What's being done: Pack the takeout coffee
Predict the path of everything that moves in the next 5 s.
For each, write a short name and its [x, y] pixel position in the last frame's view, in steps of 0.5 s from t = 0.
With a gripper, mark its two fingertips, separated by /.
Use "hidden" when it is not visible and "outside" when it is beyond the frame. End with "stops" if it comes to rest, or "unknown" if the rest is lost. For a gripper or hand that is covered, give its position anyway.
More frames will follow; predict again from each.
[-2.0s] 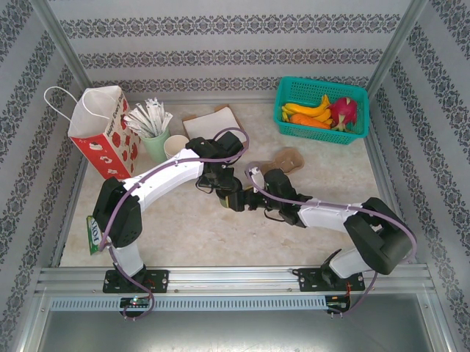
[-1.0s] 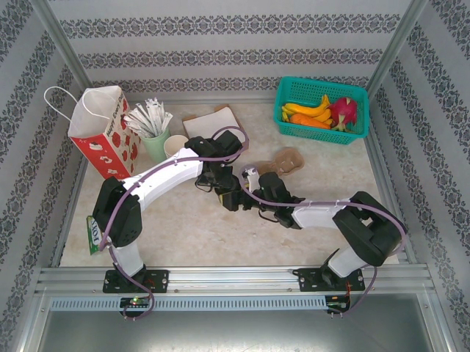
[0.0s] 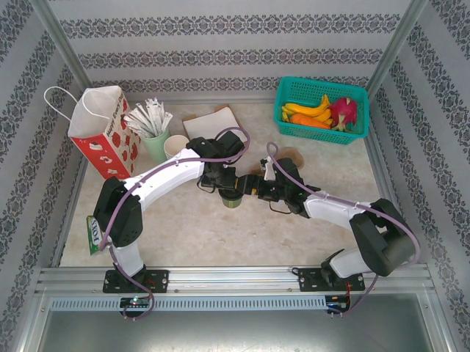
robot's left gripper: [223, 186]/[224, 186] [223, 186]/[224, 186] [222, 186]/[224, 186] [218, 183]/[224, 183] [182, 187]/[208, 181] [179, 200]/[203, 189] [186, 199]/[210, 189] stops
robot's right gripper: [236, 184]/[249, 189] [231, 186]/[245, 190] [232, 186]/[244, 188] [231, 184]/[244, 187] [230, 183]/[246, 186] [229, 182]/[251, 185] [222, 184]/[245, 183] [220, 186]/[244, 183] [221, 188]/[244, 185] [220, 188]/[240, 185] [219, 188]/[238, 186]

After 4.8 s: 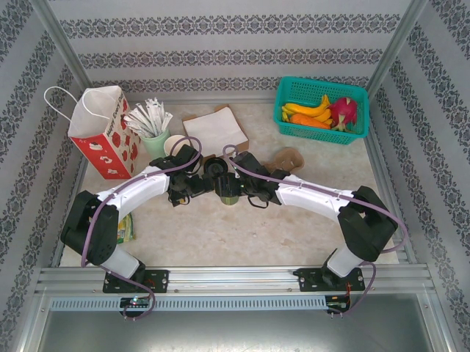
green coffee cup with black lid: [228, 189] [228, 189] [231, 188] [235, 187] [245, 192] [272, 189] [303, 170] [314, 145] [302, 139] [296, 137] [295, 140]
brown cardboard cup carrier: [277, 166] [277, 166] [277, 166] [277, 166] [277, 166] [277, 166] [277, 166] [278, 166] [273, 171] stops
robot's left gripper: [186, 200]/[210, 190] [186, 200]/[210, 190] [189, 198]/[212, 189] [191, 196]/[214, 187] [197, 189]/[219, 180] [204, 182]/[225, 174] [221, 179]/[242, 176] [233, 182]/[256, 185] [222, 186]/[246, 190] [218, 178]/[243, 182] [219, 173]/[244, 177]
robot's right gripper: [220, 189]/[239, 186] [220, 188]/[238, 185] [224, 185]/[242, 184] [228, 182]/[246, 182] [237, 189]/[255, 189] [264, 187]/[282, 190] [304, 163]/[321, 172] [308, 138]/[325, 146] [295, 131]/[311, 138] [289, 130]/[307, 138] [289, 125]/[310, 133]

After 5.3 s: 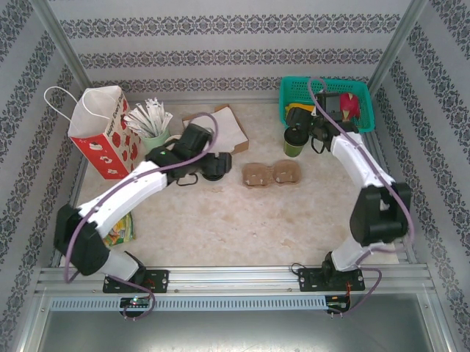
white and red paper bag: [105, 133] [105, 133] [105, 133] [102, 139] [98, 145] [95, 152] [101, 169] [136, 177] [164, 181] [187, 183] [209, 185]
robot's left gripper: [200, 161]/[227, 163] [115, 145]/[142, 130] [74, 154]/[88, 126] [81, 145]/[86, 127] [86, 145]/[86, 144] [73, 146]/[73, 146] [67, 162]/[68, 161] [102, 171]/[102, 171] [149, 177]/[149, 177] [177, 174]/[178, 173] [173, 176]/[190, 166]
robot's right gripper: [292, 118]/[315, 126] [299, 130]/[323, 141] [304, 123]/[328, 134] [309, 137]/[334, 146] [310, 136]/[335, 145] [299, 137]/[323, 144] [290, 144]/[313, 152] [284, 148]/[307, 156] [274, 161]/[296, 166] [270, 170]/[283, 172] [267, 177]/[276, 177]

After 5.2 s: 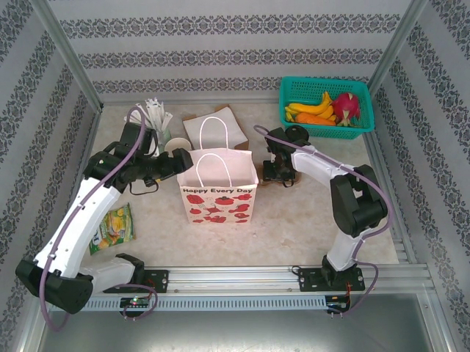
brown cardboard cup carrier: [272, 174] [272, 173] [285, 167] [298, 153] [269, 138] [235, 140] [232, 153] [229, 155] [225, 155] [224, 159] [229, 169]
white and red paper bag: [218, 186] [219, 186] [219, 187] [222, 190] [226, 194] stops
robot's left gripper: [167, 174]/[190, 164] [170, 166]/[194, 165] [190, 167]/[210, 180] [215, 171]/[219, 176] [225, 172]/[226, 173] [223, 175]/[223, 176] [224, 178]/[224, 179] [223, 181]/[224, 182] [223, 178]/[224, 179] [223, 179]/[223, 180] [221, 189]/[221, 190]
robot's right gripper: [268, 178]/[276, 178] [269, 176]/[276, 176] [277, 173]/[277, 173] [306, 164]/[307, 164] [276, 140]/[276, 140] [238, 145]/[238, 145] [237, 162]/[237, 162] [229, 162]/[230, 162] [229, 161]/[229, 161] [230, 167]/[230, 167] [236, 172]/[237, 172]

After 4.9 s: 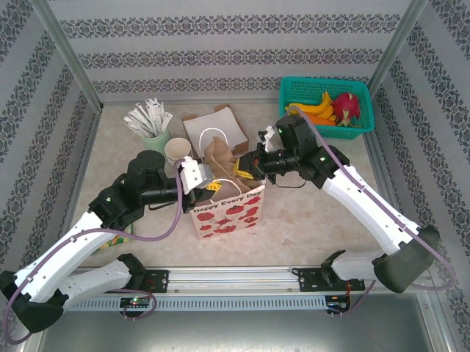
brown cardboard cup carrier: [228, 168] [230, 172] [231, 177] [231, 182] [230, 187] [228, 190] [226, 189] [226, 188] hidden hidden hidden
white and red paper bag: [226, 197] [230, 196] [234, 194] [235, 194] [234, 194] [232, 193] [231, 193] [231, 193] [231, 195] [232, 196] [232, 191]
robot's left gripper: [221, 186]/[221, 186] [221, 183]/[224, 202] [186, 121]/[213, 140] [203, 123]/[219, 130] [214, 125]/[214, 125] [218, 122]/[218, 122] [192, 130]/[210, 136] [209, 156]/[219, 171] [236, 191]/[236, 192] [241, 203]/[240, 205] [239, 180]/[241, 196]
robot's right gripper: [235, 170]/[235, 171] [238, 177]/[239, 177] [235, 183]/[236, 183] [237, 184]/[238, 184] [237, 189]/[238, 188] [232, 192]/[233, 192] [234, 194]/[235, 194] [232, 192]/[233, 191] [232, 191]/[233, 191] [232, 193]/[232, 193] [234, 200]/[235, 200]

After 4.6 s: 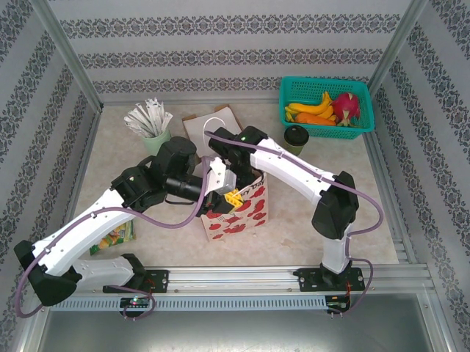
white and red paper bag: [232, 196] [232, 190] [229, 187] [227, 186] [226, 185] [226, 184] [227, 185] [227, 185] [226, 183] stops
robot's left gripper: [242, 203]/[242, 206] [232, 169]/[237, 192] [179, 125]/[198, 130] [203, 124]/[210, 124] [207, 135]/[207, 135] [203, 128]/[203, 128] stops
robot's right gripper: [233, 196]/[233, 196] [234, 199]/[234, 199] [231, 198]/[231, 198] [229, 197]/[230, 197] [228, 193]/[228, 193] [227, 197]/[229, 197] [220, 196]/[231, 193] [231, 202]/[232, 202] [234, 207]/[234, 207] [229, 199]/[229, 198] [229, 201]/[230, 201]

